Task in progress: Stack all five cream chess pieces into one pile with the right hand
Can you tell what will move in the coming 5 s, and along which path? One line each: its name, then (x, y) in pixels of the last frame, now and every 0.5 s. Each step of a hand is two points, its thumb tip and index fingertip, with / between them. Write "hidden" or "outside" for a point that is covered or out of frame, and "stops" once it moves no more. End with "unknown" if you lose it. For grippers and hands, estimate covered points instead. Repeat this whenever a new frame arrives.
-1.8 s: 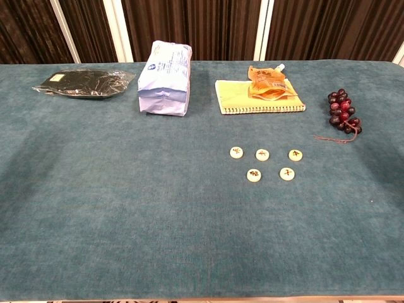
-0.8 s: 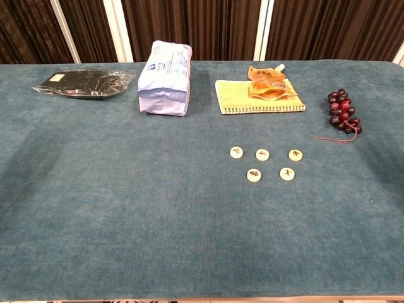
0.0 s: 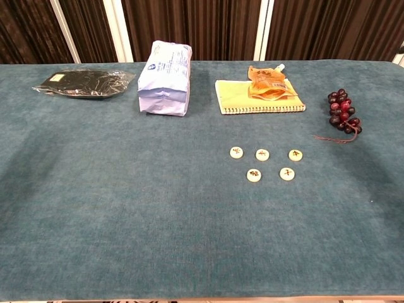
cream chess piece with black character: (295, 155) (295, 155) (295, 155) (295, 155) (295, 155) (295, 155) (295, 156) (295, 157) (296, 158) (287, 151) (273, 147)
right robot hand: outside (332, 124)/(310, 95) (318, 141)/(300, 119) (310, 154)/(295, 137) (304, 158)/(293, 145) (303, 159)/(294, 148) (302, 161)/(295, 150) (300, 162)/(293, 152) (298, 163)/(292, 153) (289, 156)/(283, 146) (275, 151)/(269, 142)

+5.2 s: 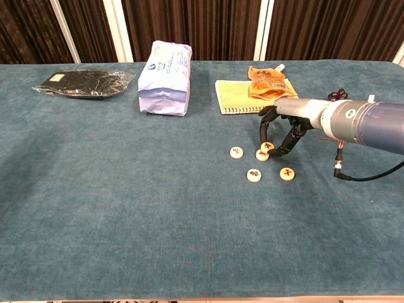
right robot hand: (270, 152)/(263, 143) (267, 154)/(261, 145) (266, 156)/(260, 147) (265, 157)/(258, 147) (265, 157)/(257, 146) (260, 154)/(250, 142) (251, 151)/(239, 137) (243, 153)/(233, 140) (241, 156)/(232, 144) (241, 158)/(235, 149) (240, 160)/(233, 150)

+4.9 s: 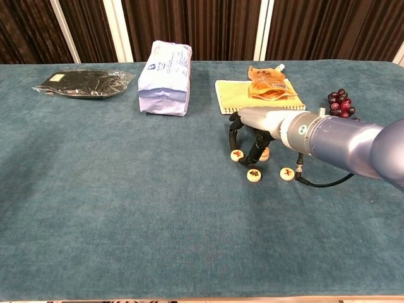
cream chess piece with red character: (237, 155) (237, 155) (237, 157) (237, 157) (236, 142) (253, 138) (259, 143) (264, 147) stops
right robot hand: (240, 160)/(234, 150) (239, 161)/(232, 151) (238, 162)/(233, 152) (237, 162)/(232, 152) (235, 148)/(230, 138) (253, 143)/(247, 133) (260, 149)/(254, 140) (264, 152)/(258, 142) (264, 153)/(257, 143) (264, 153)/(256, 143) (262, 148)/(251, 135)

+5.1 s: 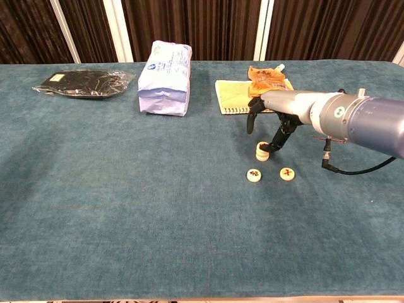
right robot hand: (261, 147)/(249, 133) (269, 155)/(252, 135) (272, 163)/(252, 140) (261, 173)/(241, 151) (255, 177)/(237, 156) (258, 179)/(242, 161) (261, 180)/(246, 165) (263, 181)/(250, 167) (263, 182)/(252, 170) (261, 184)/(252, 172) (261, 185)/(252, 174)

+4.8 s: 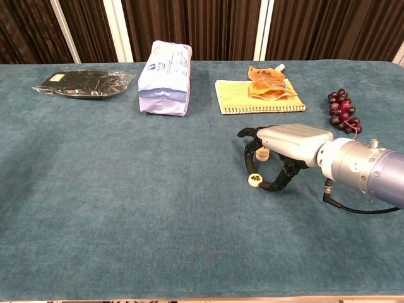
cream chess piece with black character: (255, 180) (255, 182) (258, 158) (269, 136) (267, 138) (265, 140) (265, 143) stops
right robot hand: (261, 185)/(252, 174) (261, 186)/(252, 175) (263, 162)/(254, 151) (274, 140)/(266, 130) (271, 141)/(264, 132) (270, 143)/(262, 134) (269, 145)/(262, 137) (268, 146)/(260, 137) (268, 146)/(258, 136) (276, 141)/(264, 127) (294, 148)/(279, 131)

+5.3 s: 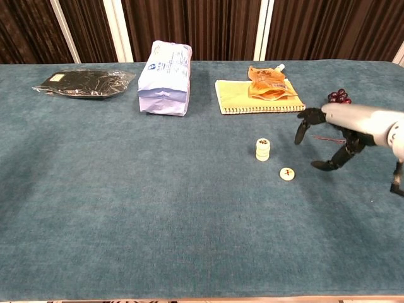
cream chess piece with red character: (287, 174) (287, 174) (287, 174) (287, 174) (287, 175) (288, 176) (287, 176) (286, 173) (285, 147) (273, 123) (265, 132)
right robot hand: (312, 163)/(297, 143) (306, 177)/(292, 155) (301, 179)/(289, 159) (296, 181)/(287, 165) (292, 181)/(286, 167) (292, 182)/(287, 169) (291, 183)/(286, 170) (289, 179)/(285, 166) (288, 153)/(284, 139) (276, 128)/(272, 116) (268, 136)/(264, 126)

